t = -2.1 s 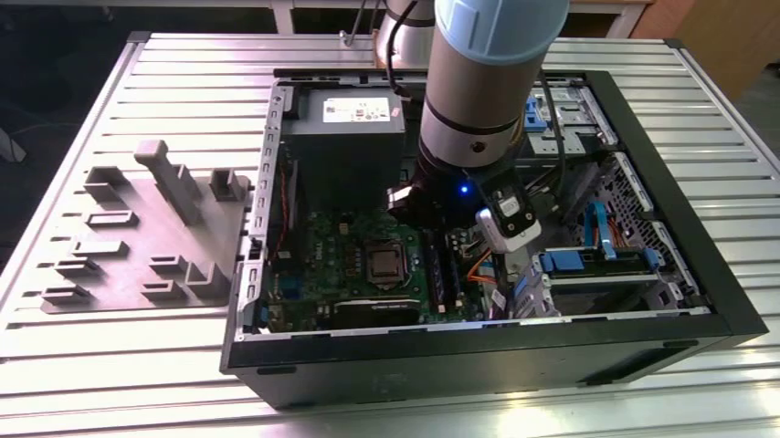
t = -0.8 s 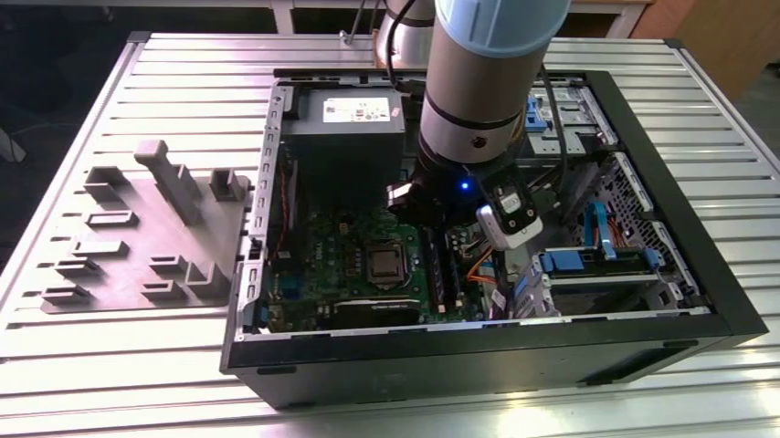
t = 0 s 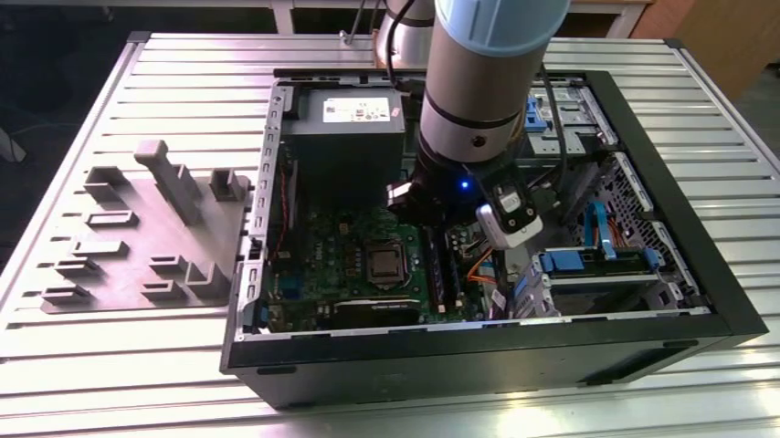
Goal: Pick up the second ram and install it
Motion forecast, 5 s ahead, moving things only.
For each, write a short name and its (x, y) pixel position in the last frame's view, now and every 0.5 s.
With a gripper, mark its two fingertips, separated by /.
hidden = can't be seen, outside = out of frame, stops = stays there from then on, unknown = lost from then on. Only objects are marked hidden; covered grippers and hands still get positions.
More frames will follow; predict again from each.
gripper: (430, 246)/(429, 246) (429, 243)/(429, 243) (429, 240)/(429, 240) (428, 235)/(428, 235) (427, 231)/(427, 231) (426, 228)/(426, 228) (426, 224)/(425, 224) stops

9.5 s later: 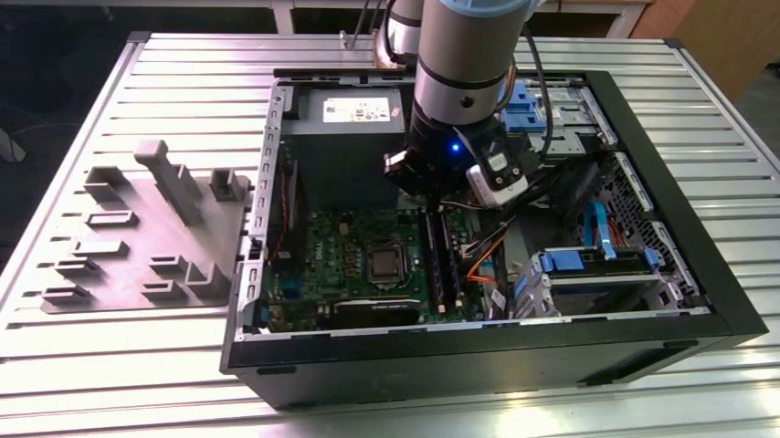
gripper: (424, 216)/(424, 216) (424, 216)/(424, 216) (424, 217)/(424, 217) (425, 222)/(425, 222) (427, 229)/(426, 229) (428, 237)/(428, 237) (429, 245)/(429, 245) (431, 253)/(430, 253) (432, 260)/(432, 260) stops

